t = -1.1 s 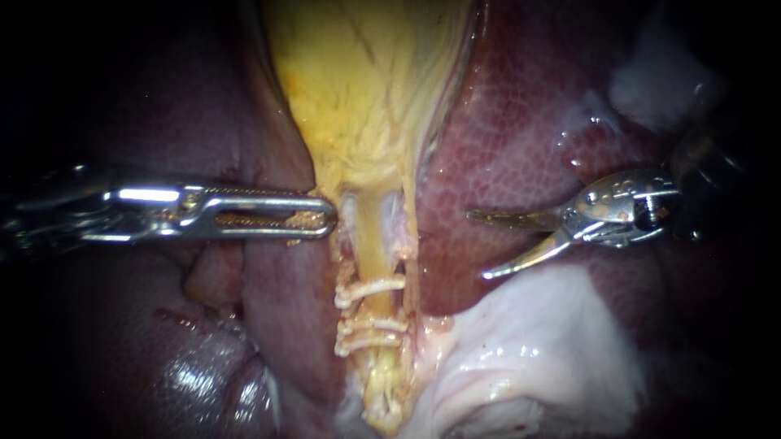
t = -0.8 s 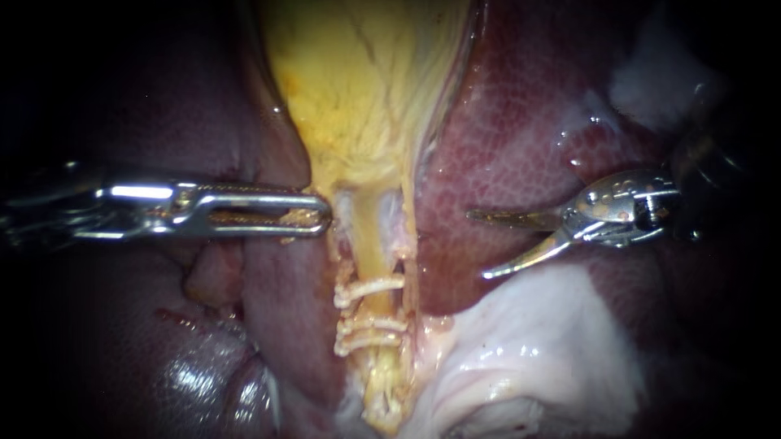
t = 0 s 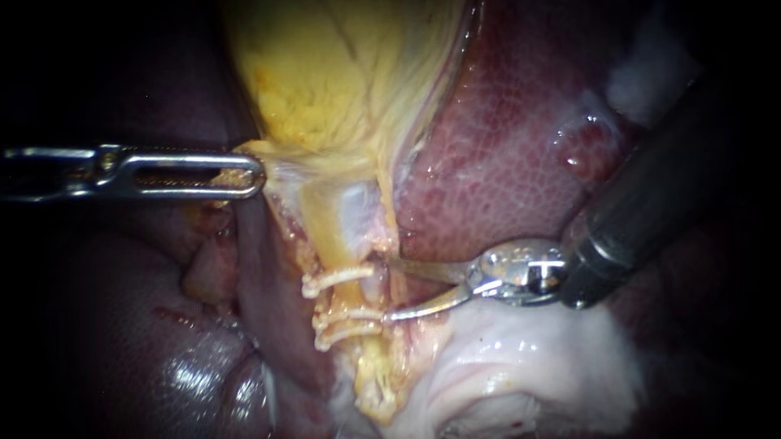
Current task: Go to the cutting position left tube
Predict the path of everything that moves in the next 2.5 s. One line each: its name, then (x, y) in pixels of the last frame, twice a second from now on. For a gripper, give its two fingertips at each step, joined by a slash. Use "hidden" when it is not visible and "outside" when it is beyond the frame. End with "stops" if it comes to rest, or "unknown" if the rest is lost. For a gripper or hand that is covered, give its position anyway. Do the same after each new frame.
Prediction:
left gripper: (265, 174)/(262, 183) (265, 177)/(262, 184) (265, 176)/(262, 184) (274, 172)/(271, 175) (284, 169)/(280, 165) (292, 166)/(287, 157)
right gripper: (379, 260)/(383, 318) (371, 279)/(364, 328) (347, 291)/(336, 338) (323, 294)/(320, 340) (300, 296)/(305, 343) (281, 298)/(293, 345)

